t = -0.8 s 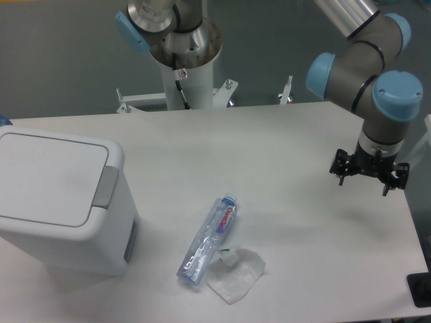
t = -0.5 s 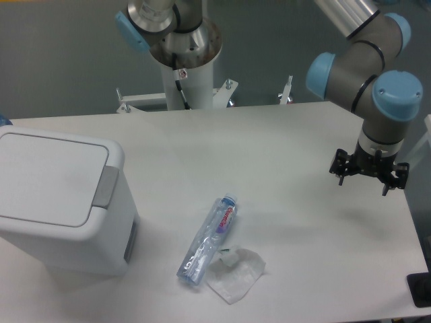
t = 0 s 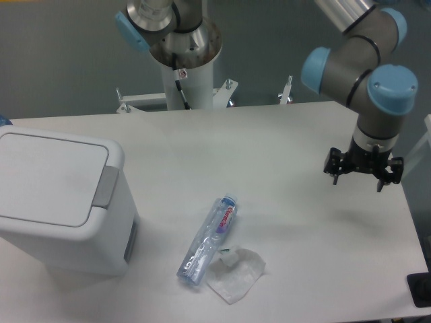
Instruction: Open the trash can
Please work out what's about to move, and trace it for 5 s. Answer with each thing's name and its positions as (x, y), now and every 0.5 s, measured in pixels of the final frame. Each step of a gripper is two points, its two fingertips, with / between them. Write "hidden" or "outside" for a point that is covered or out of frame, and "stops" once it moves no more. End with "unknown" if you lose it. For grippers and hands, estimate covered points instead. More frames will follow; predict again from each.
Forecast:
white trash can lid: (50, 178) (50, 178) (50, 178) (50, 178) (50, 178) (50, 178) (50, 178) (43, 175) (28, 166) (13, 158) (4, 153)
gripper: (381, 188)/(340, 182) (351, 197)/(308, 193) (290, 216)/(243, 213) (243, 206)/(191, 199) (198, 206)/(145, 197) (169, 206)/(116, 196) (157, 201)/(105, 191) (158, 201)/(107, 191) (159, 199)/(107, 189) (208, 194)/(155, 188) (317, 186)/(266, 187)

